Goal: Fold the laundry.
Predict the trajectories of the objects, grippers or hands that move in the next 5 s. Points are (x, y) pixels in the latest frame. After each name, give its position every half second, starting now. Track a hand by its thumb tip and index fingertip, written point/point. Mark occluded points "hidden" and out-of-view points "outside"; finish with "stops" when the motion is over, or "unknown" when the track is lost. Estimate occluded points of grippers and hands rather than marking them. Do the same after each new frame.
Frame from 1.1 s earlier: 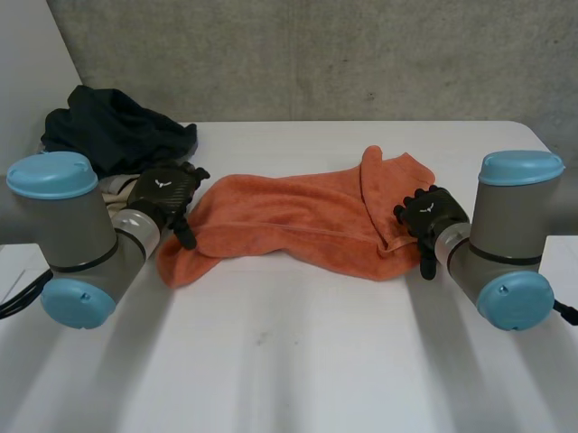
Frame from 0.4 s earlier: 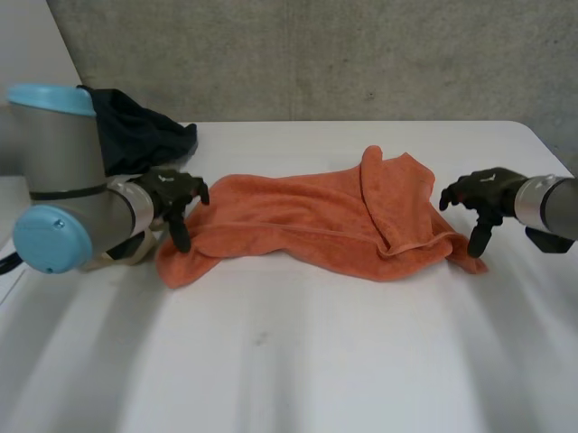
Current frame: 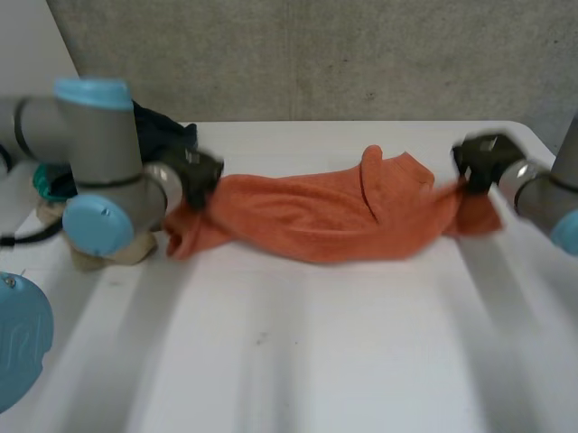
orange towel: (333, 211) (351, 58) (339, 209) (336, 212) (343, 240) (348, 261) (344, 251) (339, 242) (337, 236) (340, 233) (350, 228)
left robot hand: (198, 207)/(212, 191) (163, 51)/(172, 36) (184, 256)/(207, 216) (190, 250)/(207, 210) (154, 289)/(185, 250) (132, 322)/(175, 281) (172, 324)/(209, 278) (211, 327)/(242, 275) (238, 331)/(265, 275) (243, 326)/(264, 268) (234, 277)/(250, 243)
right robot hand: (473, 189)/(461, 175) (519, 65)/(515, 45) (480, 258)/(465, 241) (479, 256)/(465, 238) (520, 302)/(493, 283) (550, 332)/(513, 311) (532, 294)/(501, 272) (515, 257)/(490, 233) (504, 239)/(483, 215) (505, 246)/(484, 222) (510, 252)/(488, 227)

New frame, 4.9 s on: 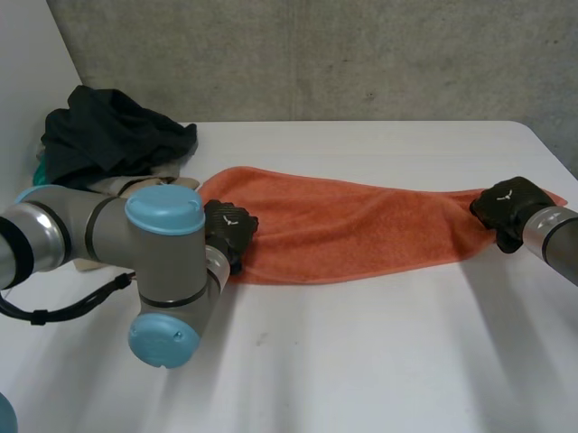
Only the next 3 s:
orange towel: (350, 227) (349, 232) (355, 232) (354, 272) (349, 248) (343, 225) (339, 207)
left robot hand: (236, 271)/(251, 239) (225, 300)/(247, 258) (235, 295)/(255, 262) (158, 339)/(201, 299) (161, 308)/(196, 271) (163, 277)/(191, 244) (165, 252)/(187, 222)
right robot hand: (508, 250)/(486, 226) (518, 258)/(498, 235) (514, 264)/(496, 242) (557, 341)/(521, 323) (537, 314)/(510, 297) (517, 287)/(499, 271) (501, 265)/(490, 250)

